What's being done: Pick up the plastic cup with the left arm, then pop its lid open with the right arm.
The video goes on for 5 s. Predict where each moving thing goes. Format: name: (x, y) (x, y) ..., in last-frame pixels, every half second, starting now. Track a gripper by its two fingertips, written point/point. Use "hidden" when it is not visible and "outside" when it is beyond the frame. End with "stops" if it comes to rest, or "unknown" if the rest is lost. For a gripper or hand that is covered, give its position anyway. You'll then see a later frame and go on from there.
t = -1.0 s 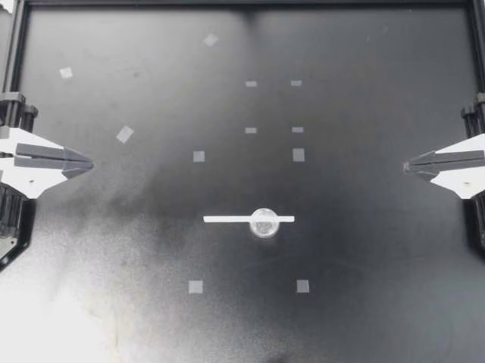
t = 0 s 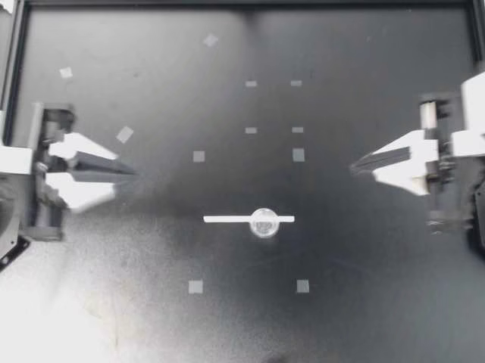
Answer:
robot's left gripper: (131, 161)/(129, 186) (167, 167)/(165, 209) (202, 184)/(201, 222) (225, 195)/(225, 230) (235, 203)/(234, 238) (242, 207)/(242, 240) (250, 207)/(249, 241) (252, 207)/(252, 240) (256, 207)/(256, 240) (257, 215)/(256, 235) (251, 211)/(251, 226)
robot's right gripper: (360, 164)/(360, 164) (319, 189)/(319, 189) (291, 208)/(291, 208) (281, 213)/(281, 213) (275, 218)/(275, 218) (275, 219)/(275, 219) (280, 220)/(280, 220) (283, 221)/(283, 221) (280, 227)/(280, 227) (279, 227)/(279, 227) (291, 221)/(291, 217)

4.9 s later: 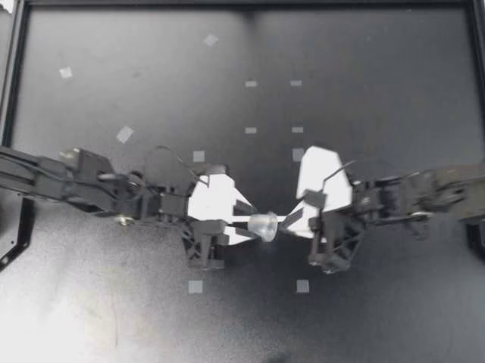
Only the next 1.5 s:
clear plastic cup: (262, 226) (232, 197) (238, 200) (241, 198)
clear plastic lid: (271, 227) (233, 195) (238, 200) (242, 271)
robot's left gripper: (254, 215)/(253, 229) (224, 185)/(223, 203) (232, 187)/(231, 205) (233, 188)/(233, 205)
robot's right gripper: (286, 223)/(286, 222) (298, 220)/(296, 190) (281, 218)/(265, 190) (356, 203)/(335, 148)

